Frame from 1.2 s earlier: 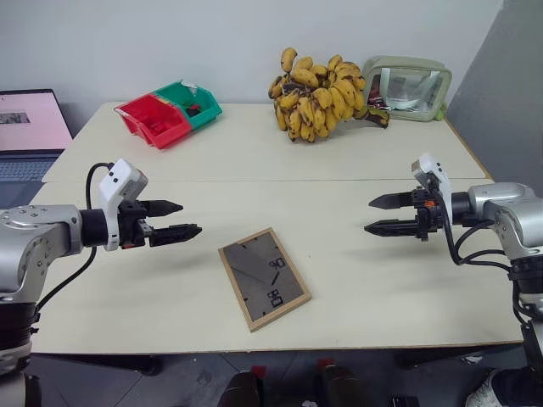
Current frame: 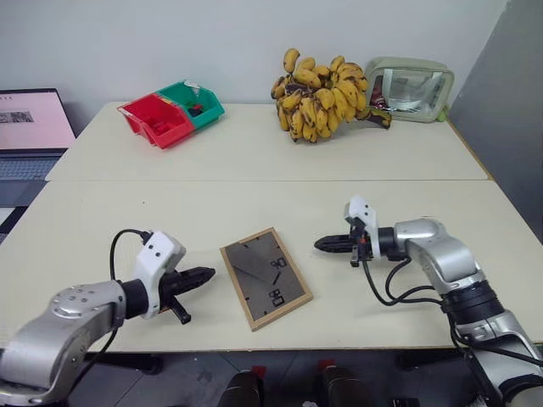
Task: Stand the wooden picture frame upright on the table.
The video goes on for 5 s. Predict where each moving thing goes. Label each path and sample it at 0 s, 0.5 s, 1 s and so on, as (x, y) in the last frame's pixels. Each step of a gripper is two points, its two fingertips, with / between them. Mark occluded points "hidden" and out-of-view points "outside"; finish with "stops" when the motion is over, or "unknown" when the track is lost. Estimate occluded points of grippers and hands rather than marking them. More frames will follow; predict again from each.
wooden picture frame: (264, 276) (272, 265) (280, 252) (278, 252) (277, 252) (278, 254) (277, 253) (270, 235) (263, 207) (266, 202) (270, 211)
left gripper: (212, 275)/(216, 270) (234, 272)/(237, 267) (248, 262)/(252, 257) (249, 265)/(254, 260) (250, 267)/(256, 263) (272, 270)/(279, 265) (284, 267)/(291, 263) (272, 247)/(276, 243) (263, 222)/(267, 219) (264, 218)/(268, 216) (267, 224)/(271, 223)
right gripper: (314, 245)/(316, 243) (306, 248)/(308, 246) (308, 245)/(310, 243) (307, 244)/(309, 242) (306, 243)/(308, 241) (302, 243)/(305, 240) (301, 242)/(303, 239) (315, 236)/(318, 234) (301, 198)/(304, 183) (298, 183)/(302, 157) (319, 195)/(324, 162)

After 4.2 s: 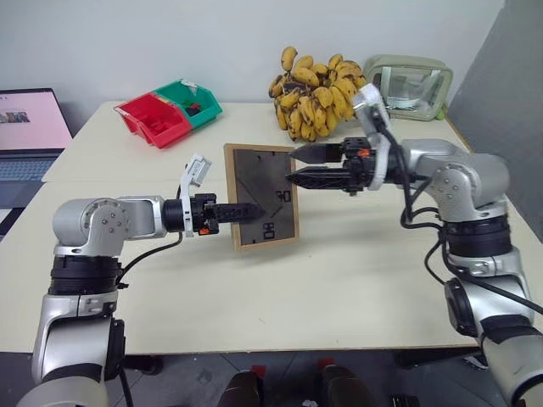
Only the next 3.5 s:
wooden picture frame: (263, 196) (267, 205) (271, 215) (285, 225) (300, 229) (300, 235) (300, 214) (271, 161)
left gripper: (262, 214)/(266, 211) (265, 220)/(269, 219) (268, 227)/(272, 226) (278, 235)/(283, 235) (292, 238)/(296, 238) (293, 246)/(297, 247) (247, 221)/(254, 206) (233, 212)/(199, 202)
right gripper: (285, 176)/(288, 153) (307, 188)/(311, 159) (328, 199)/(333, 164) (332, 207)/(336, 171) (304, 206)/(302, 181) (306, 206)/(304, 202) (314, 203)/(311, 189) (277, 187)/(279, 184)

